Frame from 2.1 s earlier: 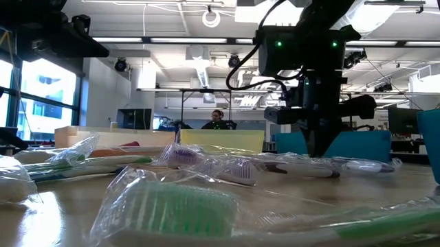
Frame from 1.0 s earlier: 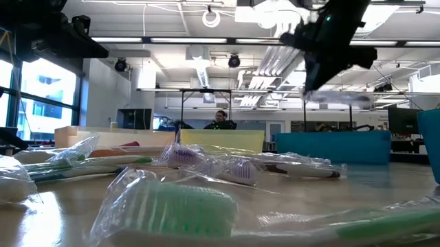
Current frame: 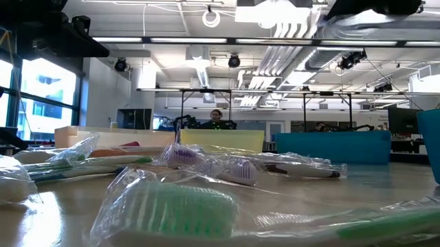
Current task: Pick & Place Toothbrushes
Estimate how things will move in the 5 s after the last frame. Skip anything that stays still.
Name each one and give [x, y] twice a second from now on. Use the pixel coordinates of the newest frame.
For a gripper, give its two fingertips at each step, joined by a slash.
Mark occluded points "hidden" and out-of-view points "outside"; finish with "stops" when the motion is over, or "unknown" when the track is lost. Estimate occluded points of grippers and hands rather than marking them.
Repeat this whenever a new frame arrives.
wrapped white and purple toothbrush: [375, 27] [401, 38] [417, 43] [432, 48] hidden hidden hidden hidden hidden hidden hidden
teal plastic bin: [431, 143] [431, 143] [431, 143] [431, 143] [433, 137] [436, 129] stops
robot's right gripper: [328, 21]/[329, 21] [357, 39]/[357, 40] [388, 36]/[388, 36] outside outside outside outside [383, 66]/[383, 68] [315, 61]/[315, 61] [297, 25]/[297, 25] [304, 18]/[303, 18]

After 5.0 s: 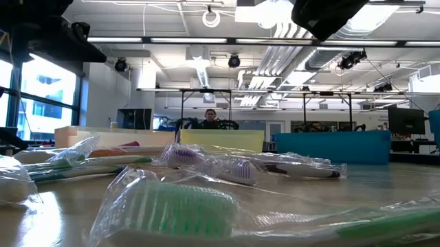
wrapped green toothbrush: [268, 221] [268, 221] [268, 221] [268, 221] [268, 221] [268, 221] [269, 221] [270, 221] [271, 221] [275, 216] [279, 212]
robot's right gripper: [304, 18]/[304, 18] outside [332, 24]/[331, 25] [352, 47]/[348, 51] [382, 27]/[344, 55] [389, 80]/[349, 99] [416, 97]/[365, 114] [418, 195]/[366, 186] outside/[406, 199] outside/[422, 224] outside/[439, 239]

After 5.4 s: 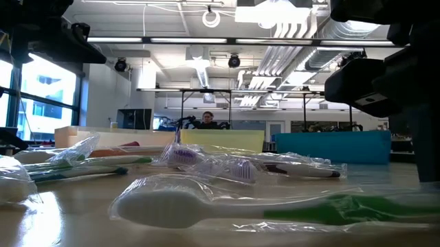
wrapped green toothbrush: [282, 208] [273, 127] [264, 46] [244, 21] [226, 49] [220, 70] [214, 92] [221, 125] [226, 133] [228, 140] hidden
robot's left gripper: [106, 62]/[106, 62] [106, 62]/[106, 62] [104, 66]/[104, 66] [105, 64]/[105, 64] [117, 37]/[117, 38] [120, 30]/[120, 30] [122, 20]/[122, 20] [126, 28]/[126, 28] [131, 36]/[131, 37] stops
robot's right gripper: outside [427, 212]/[419, 210] [299, 49]/[297, 51] [242, 34]/[242, 36] [230, 60]/[231, 61] [234, 73]/[235, 74] [221, 97]/[222, 98] [230, 128]/[231, 128] [234, 135]/[235, 135] [237, 139]/[238, 139] [233, 139]/[240, 139]

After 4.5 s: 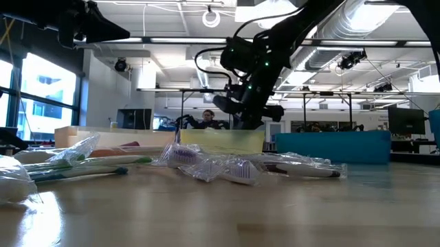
robot's right gripper: [237, 139]/[238, 139] [233, 139]/[240, 139] [223, 123]/[227, 124] [213, 101]/[214, 102] [214, 88]/[215, 88] [211, 87]/[211, 87] [247, 67]/[248, 67] [310, 78]/[310, 78] [310, 81]/[310, 81] [306, 101]/[317, 103] [307, 131]/[326, 131]

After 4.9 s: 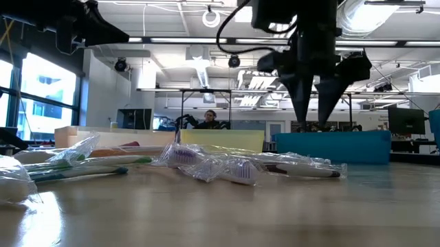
wrapped blue toothbrush: [296, 161] [296, 161] [296, 161] [304, 162] [313, 162] [314, 120] [300, 91] [277, 69] [254, 46] [230, 23] [226, 19]
robot's left gripper: [130, 40]/[130, 40] [130, 40]/[130, 40] [130, 40]/[130, 40] [130, 40]/[130, 40] [130, 39]/[130, 39] [131, 36]/[131, 36] [132, 30]/[132, 30] [131, 24]/[133, 23] [132, 1]/outside [149, 2]/outside [179, 5]/outside
robot's right gripper: [304, 123]/[322, 124] [298, 144]/[316, 144] [294, 166]/[311, 167] [305, 168]/[309, 168] [313, 162]/[314, 162] [320, 119]/[320, 119] [308, 84]/[308, 84] [280, 70]/[280, 70] [247, 34]/[248, 34] [239, 25]/[239, 26] [228, 18]/[228, 18]

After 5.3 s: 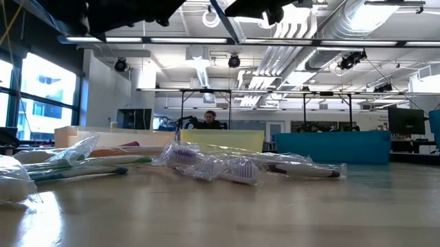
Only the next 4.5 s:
wrapped blue toothbrush: [224, 16] [224, 16] [224, 17] [223, 18] [221, 19] [217, 23] [188, 57] [152, 85] [128, 105] [120, 120]
robot's left gripper: outside outside outside outside outside outside [187, 43]/[187, 42] [155, 80]/[155, 80] [138, 98]/[138, 98] [129, 117]/[129, 117]
robot's right gripper: [227, 13]/[227, 13] [226, 13]/[226, 13] [227, 14]/[227, 15] [227, 14]/[227, 15] [227, 15]/[228, 16] [238, 11]/[241, 17] [276, 48]/[278, 53] stops

